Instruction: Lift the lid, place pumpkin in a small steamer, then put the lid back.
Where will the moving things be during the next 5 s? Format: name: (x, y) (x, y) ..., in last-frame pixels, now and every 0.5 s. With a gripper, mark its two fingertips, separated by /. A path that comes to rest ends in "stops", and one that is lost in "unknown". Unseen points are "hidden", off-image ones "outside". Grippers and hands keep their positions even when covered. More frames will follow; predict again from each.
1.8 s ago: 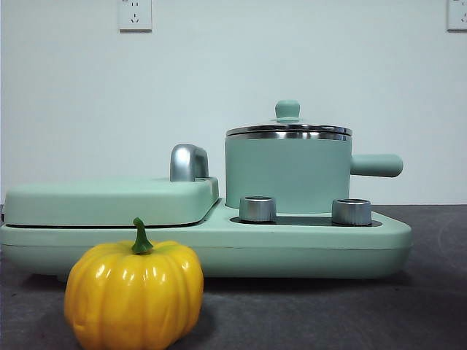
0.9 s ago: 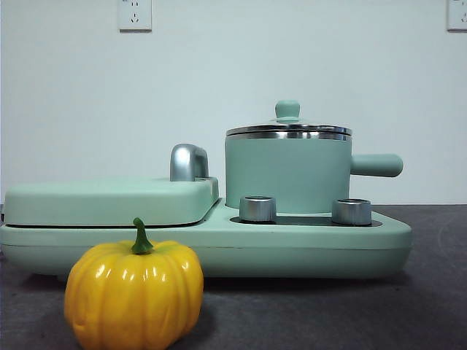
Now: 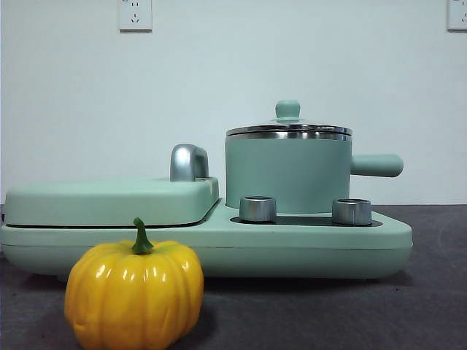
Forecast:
left gripper: outside outside outside outside (211, 56)/(237, 38) (262, 78)/(291, 65) (279, 101)/(311, 92) (277, 116)/(309, 112) (281, 114)/(306, 112) (281, 114)/(306, 112) (279, 108)/(304, 106)

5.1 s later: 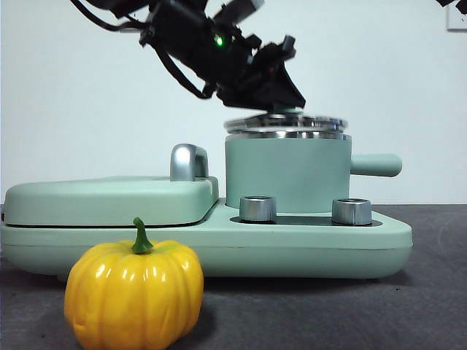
glass lid with green knob: (285, 117) (274, 73) (204, 48) (137, 14) (106, 7) (89, 6) stops
left gripper: (278, 106)/(304, 104) (266, 59)/(294, 54) (208, 30)/(228, 24) outside outside outside outside outside outside outside outside
right gripper: (441, 5)/(463, 13) (441, 5)/(463, 13) (441, 6)/(463, 14) (409, 13)/(425, 32) (302, 50)/(319, 75) (198, 129)/(229, 142) (135, 214)/(187, 204) (100, 265)/(164, 243) (94, 295)/(161, 266) (91, 321)/(161, 284) (103, 316)/(173, 278)

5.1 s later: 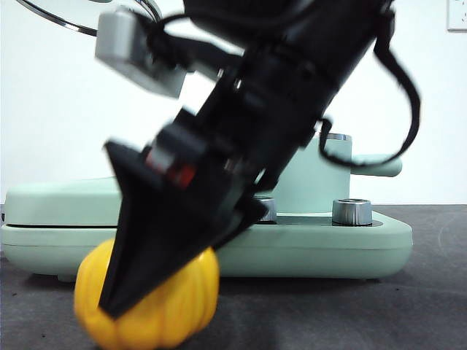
small yellow pumpkin: (147, 289) (173, 91) (261, 10) (284, 69) (281, 110) (284, 143) hidden hidden hidden hidden hidden
right gripper: (107, 312)/(177, 274) (130, 75)/(222, 104) (223, 2)/(294, 23) (252, 63)/(316, 76) (253, 108)/(309, 113) (256, 140)/(302, 144) (262, 161)/(300, 161) (263, 166)/(299, 163) (258, 161)/(301, 161) (257, 118)/(296, 127) (289, 47)/(326, 62)

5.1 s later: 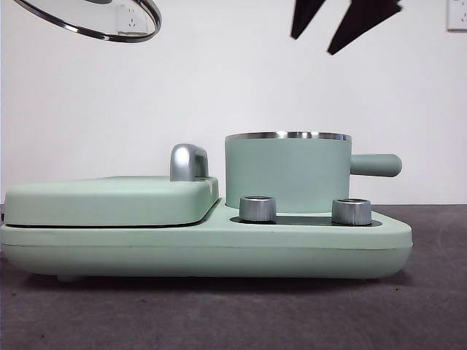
glass lid with green knob: (86, 6) (93, 5) (162, 16) (260, 61) (287, 113) (288, 122) stops
left gripper: outside outside outside (270, 57)/(298, 51) (280, 104)/(306, 101) (281, 114)/(307, 112) (277, 116)/(308, 114) (244, 89)/(278, 78) (139, 56)/(171, 32) (61, 47)/(80, 30) outside
right gripper: (294, 37)/(331, 53) (372, 38)/(412, 50) outside outside outside outside outside outside outside outside outside

